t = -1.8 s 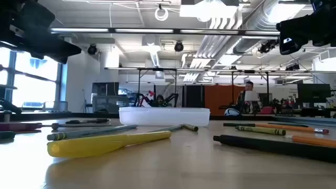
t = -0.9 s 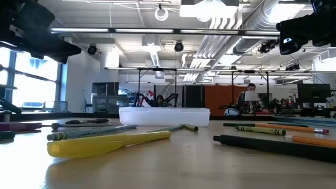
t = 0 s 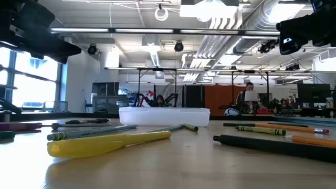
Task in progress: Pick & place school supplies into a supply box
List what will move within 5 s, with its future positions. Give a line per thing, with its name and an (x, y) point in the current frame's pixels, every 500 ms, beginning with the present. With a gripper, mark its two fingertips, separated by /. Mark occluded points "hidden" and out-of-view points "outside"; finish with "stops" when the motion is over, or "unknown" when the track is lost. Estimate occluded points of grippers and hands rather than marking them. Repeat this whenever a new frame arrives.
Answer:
robot's left gripper: (81, 49)/(77, 47) (81, 49)/(77, 47) (81, 49)/(77, 47) (81, 49)/(77, 47) (83, 47)/(79, 45) (87, 52)/(86, 50) (88, 55)/(88, 53) (87, 57)/(88, 55) (85, 41)/(87, 40) (84, 39)/(86, 39) (83, 37)/(85, 36)
robot's right gripper: (279, 25)/(279, 25) (279, 25)/(279, 25) (279, 25)/(279, 25) (279, 25)/(279, 25) (279, 25)/(279, 25) (271, 30)/(271, 30) outside (261, 15)/(261, 16) (253, 68)/(256, 68) (261, 97)/(265, 98) (282, 116)/(289, 117)

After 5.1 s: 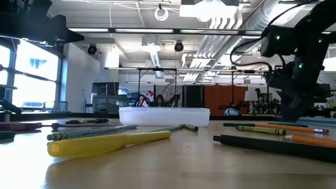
dark crayon: (288, 124) (285, 124) (264, 116) (214, 105) (171, 110) (165, 123) stops
dark green crayon: (239, 124) (239, 124) (239, 124) (239, 124) (239, 124) (239, 124) (239, 124) (239, 124) (236, 118) (231, 110) (225, 105)
robot's left gripper: (83, 37)/(85, 36) (83, 36)/(85, 36) (83, 37)/(85, 36) (83, 37)/(85, 36) (84, 40)/(86, 39) (84, 45)/(86, 44) stops
robot's right gripper: (286, 122)/(293, 122) (285, 128)/(290, 126) (268, 123)/(268, 123) (210, 75)/(211, 76) (172, 103)/(172, 103) (192, 94)/(192, 94) (231, 111)/(229, 110) (233, 125)/(232, 123) (232, 137)/(231, 134) (228, 130)/(228, 130) (192, 89)/(192, 89)

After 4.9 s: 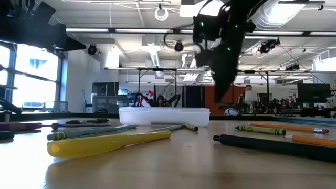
translucent white supply box: (164, 117) (165, 117) (166, 117) (167, 117) (168, 117) (168, 117) (168, 117) (168, 117) (168, 117) (168, 117) (177, 117)
dark crayon: (165, 123) (166, 123) (167, 123) (168, 123) (168, 123) (169, 123) (169, 123) (169, 123) (169, 123) (169, 123) (177, 123)
dark green crayon: (228, 104) (214, 110) (200, 116) (192, 120) hidden hidden hidden hidden hidden hidden hidden
orange pencil with eraser: (289, 128) (289, 128) (289, 128) (289, 128) (289, 128) (289, 128) (291, 128) (291, 127) (254, 107) (181, 82) (182, 110)
robot's right gripper: (210, 99)/(210, 99) (164, 91)/(164, 91) (183, 109)/(183, 109) (183, 109)/(184, 109) (182, 89)/(184, 89) (252, 99)/(255, 97) (261, 128)/(266, 126) (260, 133)/(260, 133) (230, 106)/(230, 106) (166, 67)/(166, 67) (161, 103)/(161, 103)

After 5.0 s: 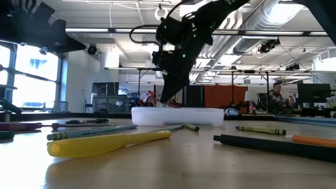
orange pencil with eraser: (182, 110) (185, 116) (187, 120) stops
black and clear pen: (88, 121) (88, 121) (88, 121) (88, 121) (90, 122) (83, 121) (84, 121) (105, 104) (138, 86) (168, 104) (170, 114)
robot's left gripper: (85, 46)/(86, 45) (90, 35)/(95, 33) (104, 64)/(111, 64) (102, 103)/(111, 103) (96, 117)/(106, 118) (93, 122)/(103, 122) (96, 128)/(99, 128) (112, 108)/(114, 108) (156, 86)/(157, 86) (194, 104)/(196, 104) (194, 106)/(196, 107)
robot's right gripper: (161, 103)/(161, 103) (158, 104)/(158, 103) (156, 102)/(157, 101) (157, 102)/(156, 101) (155, 101)/(154, 99) (154, 101)/(154, 99) (153, 100)/(153, 99) (159, 87)/(159, 85) (183, 83)/(183, 82) (196, 85)/(196, 83) (201, 86)/(201, 83)

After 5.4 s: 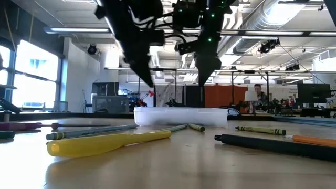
translucent white supply box: (181, 117) (181, 117) (181, 117) (181, 117) (181, 117) (181, 117) (181, 117) (181, 117) (173, 117) (162, 117) (158, 117)
dark crayon: (181, 123) (181, 123) (181, 123) (181, 123) (181, 123) (181, 123) (181, 123) (181, 123) (174, 123) (164, 123) (160, 123)
black and clear pen: (171, 121) (171, 121) (171, 121) (171, 121) (171, 121) (171, 121) (171, 121) (171, 121) (163, 121) (153, 121) (149, 121)
pink-handled scissors: (45, 126) (45, 126) (45, 126) (47, 125) (61, 114) (106, 88) (149, 91) (176, 100) (171, 110) (154, 117) (147, 119)
robot's left gripper: (153, 85)/(154, 86) (29, 80)/(22, 78) (20, 110)/(10, 113) (21, 130)/(11, 132) (37, 122)/(35, 122) (91, 87)/(91, 87) (139, 93)/(139, 93) (165, 98)/(164, 98) (153, 111)/(151, 112) (136, 104)/(131, 106) (134, 68)/(132, 69)
robot's right gripper: (201, 86)/(200, 83) (195, 85)/(194, 82) (187, 84)/(187, 82) (186, 84)/(185, 81) (186, 84)/(185, 82) (196, 83)/(196, 82) (204, 61)/(206, 59) (213, 43)/(215, 42) (216, 44)/(218, 43) (216, 44)/(218, 43) (212, 41)/(214, 42)

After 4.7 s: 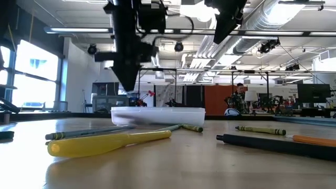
green crayon with olive wrapper: (261, 130) (261, 130) (261, 130) (261, 130) (264, 130) (235, 106) (188, 95) (184, 114) hidden hidden hidden
robot's left gripper: (134, 90)/(130, 91) (133, 60)/(130, 60) (131, 58)/(130, 58) (135, 58)/(133, 57) (137, 56)/(135, 56) (138, 56)/(137, 56) (141, 55)/(140, 55) (141, 55)/(140, 55) (140, 55)/(139, 55) (140, 55)/(139, 55) (132, 59)/(132, 58)
robot's right gripper: (215, 42)/(217, 42) (211, 59)/(213, 59) (231, 81)/(233, 85) (240, 110)/(243, 112) (241, 138)/(244, 136) (230, 109)/(230, 109) (167, 82)/(167, 82) (175, 109)/(175, 109) (182, 81)/(184, 84) (189, 90)/(194, 93) (188, 119)/(195, 120)

